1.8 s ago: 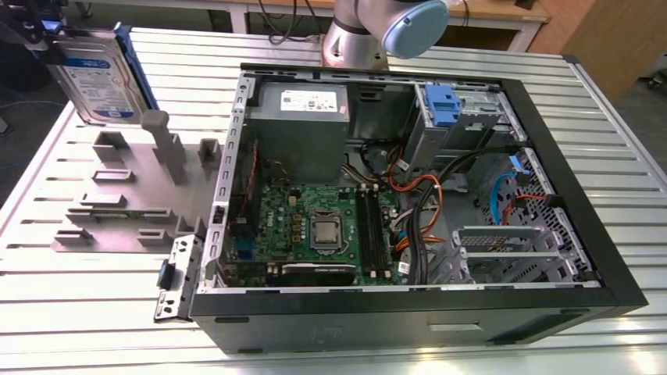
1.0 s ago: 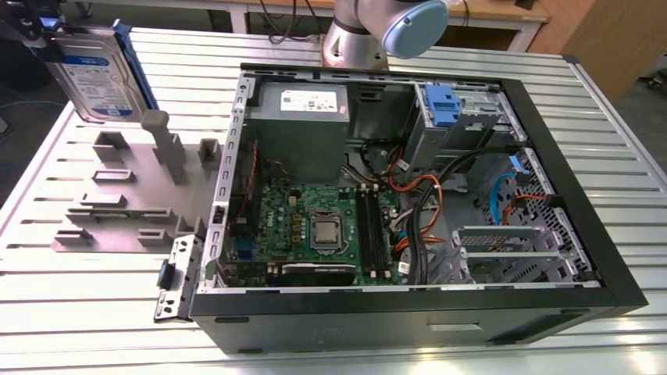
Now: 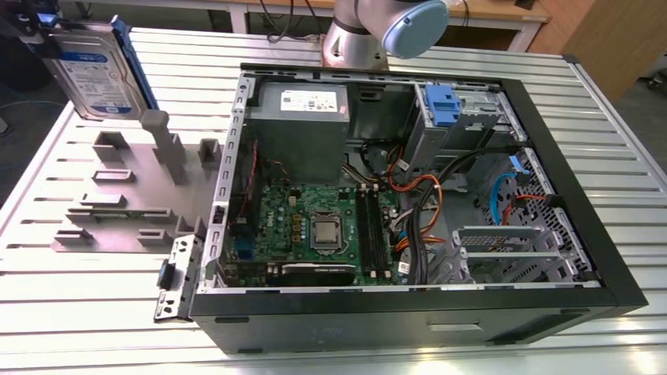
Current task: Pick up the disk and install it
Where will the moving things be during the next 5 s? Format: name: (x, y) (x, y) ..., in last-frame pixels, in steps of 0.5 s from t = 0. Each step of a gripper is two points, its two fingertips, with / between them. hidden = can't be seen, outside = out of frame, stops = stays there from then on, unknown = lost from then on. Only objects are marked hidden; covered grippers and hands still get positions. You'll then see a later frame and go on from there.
hard disk in blue caddy: (98, 74) (97, 73) (96, 71) (95, 70) (94, 67) (92, 65) (91, 64) (90, 62) (89, 60) stops
gripper: (66, 44)/(56, 57) (65, 43)/(55, 55) (64, 41)/(54, 54) (63, 39)/(53, 52) (62, 37)/(52, 50) (60, 35)/(50, 48) (59, 33)/(49, 46) (58, 31)/(48, 44) (57, 29)/(46, 41) (55, 26)/(45, 39) (54, 24)/(43, 37)

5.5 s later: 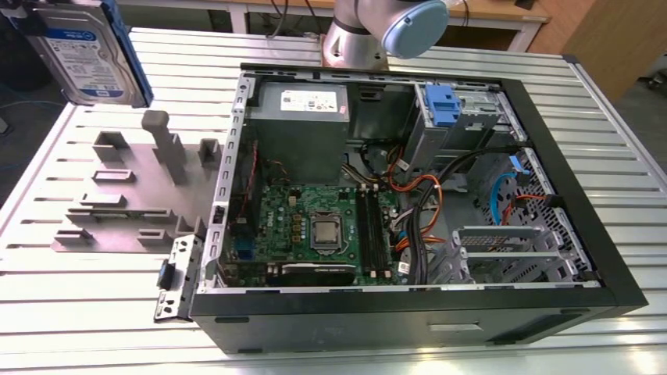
hard disk in blue caddy: (87, 54) (86, 52) (85, 51) (84, 49) (84, 47) (83, 46) (83, 44) (82, 42) (81, 41) stops
gripper: (53, 22)/(42, 35) (51, 20)/(41, 32) (50, 18)/(39, 30) (49, 16)/(38, 28) (48, 14)/(37, 26) (46, 11)/(35, 23) (45, 9)/(34, 21) (44, 8)/(33, 20) (43, 5)/(31, 17) (41, 2)/(29, 15) outside/(28, 12)

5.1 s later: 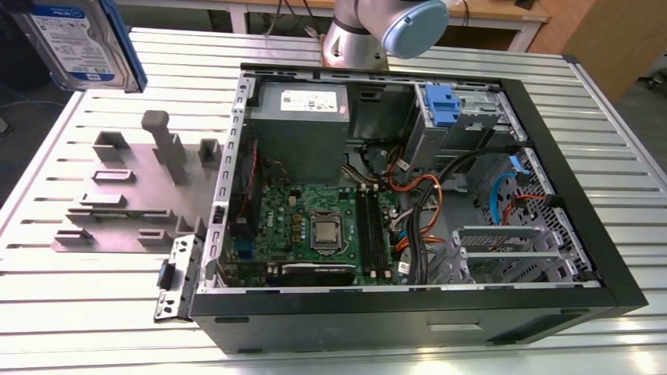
hard disk in blue caddy: (79, 36) (79, 35) (78, 34) (78, 33) (77, 30) (75, 26) (73, 22) (71, 19) stops
gripper: outside/(28, 12) outside/(26, 10) outside/(26, 9) outside/(26, 9) outside/(24, 7) outside outside outside stops

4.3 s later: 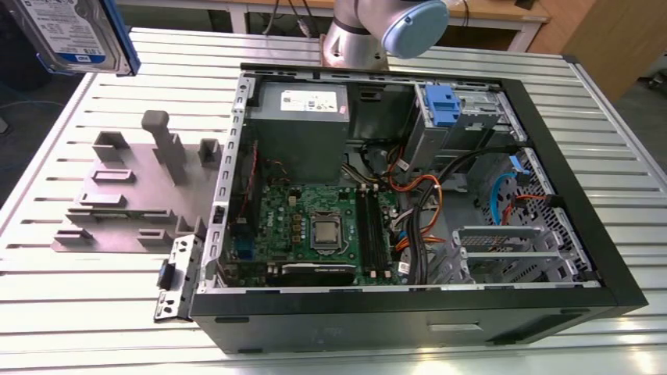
hard disk in blue caddy: (70, 17) (71, 17) (72, 17) (73, 17) (71, 13) (67, 6) (64, 1) (63, 1) stops

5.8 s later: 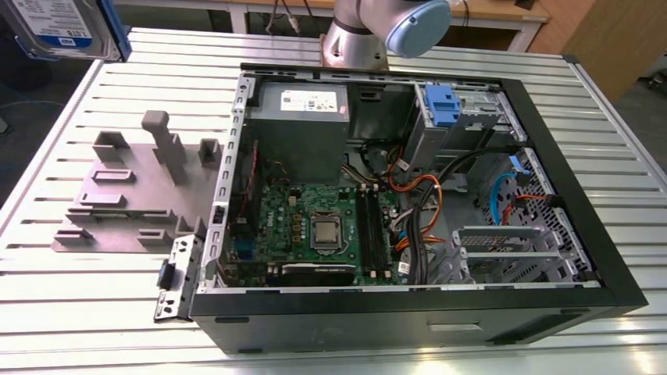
hard disk in blue caddy: (58, 2) (64, 3) (70, 4) (74, 5) (76, 7) (78, 10) (80, 12) (87, 13) (96, 14) (101, 16) (104, 18)

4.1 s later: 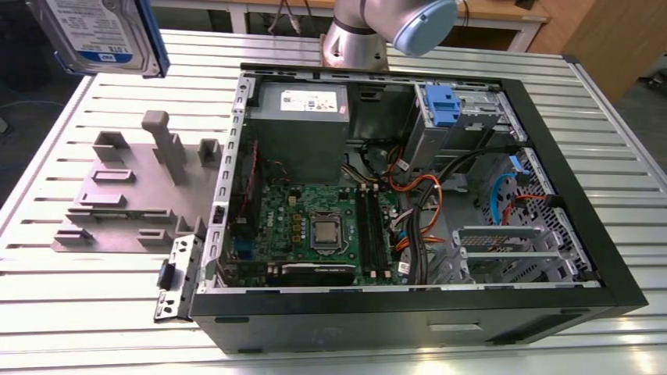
hard disk in blue caddy: (98, 15) (101, 17) (105, 19) (109, 20) (112, 21) (116, 22) (120, 23) (125, 23) (130, 24) (134, 25) (136, 26)

